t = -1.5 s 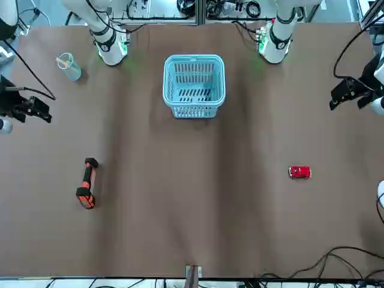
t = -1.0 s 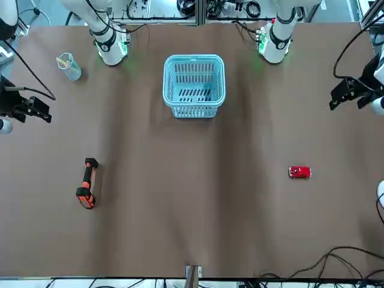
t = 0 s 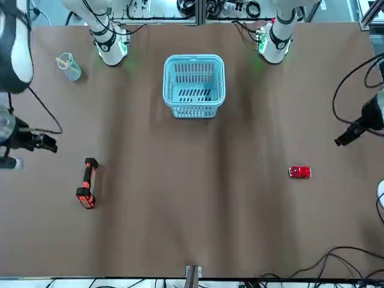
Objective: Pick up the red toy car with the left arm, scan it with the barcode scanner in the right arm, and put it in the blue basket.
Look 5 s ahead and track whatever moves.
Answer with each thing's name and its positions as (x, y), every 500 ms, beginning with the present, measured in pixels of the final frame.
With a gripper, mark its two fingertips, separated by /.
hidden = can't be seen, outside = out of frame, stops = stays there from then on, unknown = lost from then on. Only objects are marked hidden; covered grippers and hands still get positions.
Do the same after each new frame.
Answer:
red toy car: (299, 172) (299, 172) (299, 172) (299, 172) (299, 172) (299, 172) (299, 171) (299, 173) (296, 175) (275, 174) (250, 156)
left gripper: (56, 151)/(55, 143) (68, 163)/(67, 156) (80, 175)/(79, 169) (90, 185)/(90, 179) (96, 184)/(96, 178) (97, 181)/(97, 176) (98, 178)/(98, 173) (98, 177)/(97, 173) (97, 176)/(97, 171) (98, 175)/(97, 171) (101, 173)/(100, 168)
right gripper: (338, 145)/(336, 140) (328, 158)/(327, 146) (318, 170)/(318, 152) (309, 181)/(309, 158) (305, 181)/(306, 159) (303, 179)/(303, 161) (302, 177)/(302, 166) (301, 178)/(302, 168) (298, 180)/(299, 169) (277, 180)/(278, 168) (253, 163)/(254, 151)

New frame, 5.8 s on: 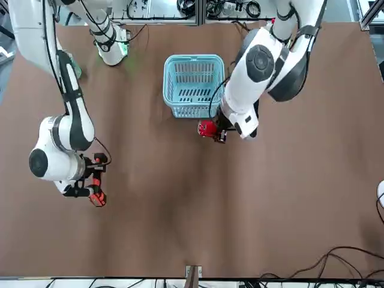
red toy car: (209, 129) (208, 128) (203, 134) (199, 136) (196, 131) (195, 129) (194, 128) (194, 127) (193, 114) (188, 91) (189, 72)
black and orange barcode scanner: (97, 181) (111, 162) (127, 137) (147, 114) (153, 105) (154, 104) (154, 103) (154, 107) (143, 123) (95, 150) (73, 176)
left gripper: (106, 170)/(105, 165) (118, 151)/(117, 146) (131, 126)/(130, 121) (150, 103)/(147, 98) (156, 94)/(154, 90) (157, 93)/(155, 88) (157, 92)/(154, 87) (158, 96)/(155, 92) (148, 113)/(146, 108) (103, 138)/(103, 133) (82, 163)/(81, 157)
right gripper: (214, 137)/(214, 125) (214, 136)/(214, 123) (209, 141)/(208, 129) (205, 143)/(204, 130) (202, 138)/(201, 126) (200, 137)/(200, 124) (200, 136)/(200, 123) (199, 135)/(199, 122) (197, 122)/(198, 110) (189, 98)/(191, 87) (188, 78)/(191, 67)

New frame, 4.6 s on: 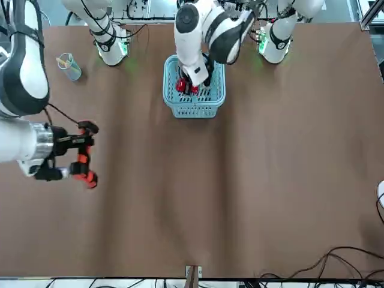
red toy car: (187, 87) (189, 68) (191, 78) (192, 86) (192, 94) (192, 99) (191, 101) stops
black and orange barcode scanner: (85, 156) (70, 181) (70, 195) (72, 202) (75, 204) stops
left gripper: (94, 143)/(93, 138) (79, 168)/(78, 162) (79, 184)/(79, 178) (81, 191)/(81, 186) (84, 193)/(84, 188) (86, 195)/(86, 190) (87, 196)/(87, 191) (88, 197)/(88, 191) (81, 199)/(81, 191) (63, 192)/(62, 184) (44, 166)/(42, 156)
right gripper: (187, 94)/(190, 82) (188, 74)/(191, 63) (190, 84)/(193, 73) (191, 92)/(194, 82) (191, 99)/(194, 89) (190, 102)/(194, 93) (188, 101)/(194, 93) (185, 99)/(193, 92) (204, 121)/(209, 116) (243, 154)/(248, 153) (279, 173)/(284, 173)

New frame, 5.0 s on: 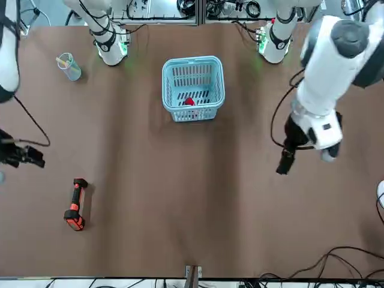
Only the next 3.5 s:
left gripper: (44, 166)/(42, 156) (37, 127)/(34, 116) (31, 110)/(28, 98) (27, 95)/(23, 81) (28, 92)/(24, 77) stops
right gripper: (279, 173)/(284, 173) (311, 169)/(308, 166) (326, 137)/(325, 128) (334, 111)/(334, 98) (324, 109)/(324, 96) (325, 105)/(325, 92) (327, 104)/(327, 90) (328, 105)/(329, 91)

